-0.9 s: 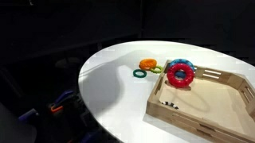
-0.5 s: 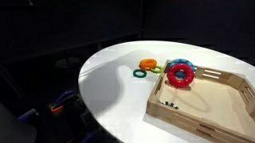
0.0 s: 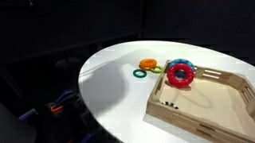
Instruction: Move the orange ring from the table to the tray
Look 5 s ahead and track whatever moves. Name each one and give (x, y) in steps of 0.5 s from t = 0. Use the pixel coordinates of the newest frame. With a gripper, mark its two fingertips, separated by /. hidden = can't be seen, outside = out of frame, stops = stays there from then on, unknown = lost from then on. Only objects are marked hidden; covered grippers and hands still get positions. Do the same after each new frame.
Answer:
orange ring: (148, 64) (148, 64) (148, 64) (148, 64) (148, 64) (148, 64) (148, 64) (148, 64) (148, 64) (149, 60) (151, 56)
gripper: outside outside outside (149, 7)/(135, 8) (149, 11)/(136, 12) (153, 36)/(141, 33) (155, 52)/(144, 47) (158, 59)/(147, 54) (157, 66)/(147, 60) (153, 69)/(148, 66) (154, 62)/(152, 60)

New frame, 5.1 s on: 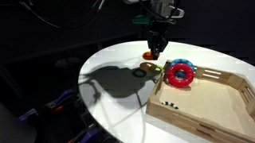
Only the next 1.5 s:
orange ring: (151, 56) (163, 50) (178, 48) (175, 58)
gripper: (155, 60)/(153, 59) (167, 54)/(164, 53) (181, 54)/(179, 52) (182, 54)/(177, 47)

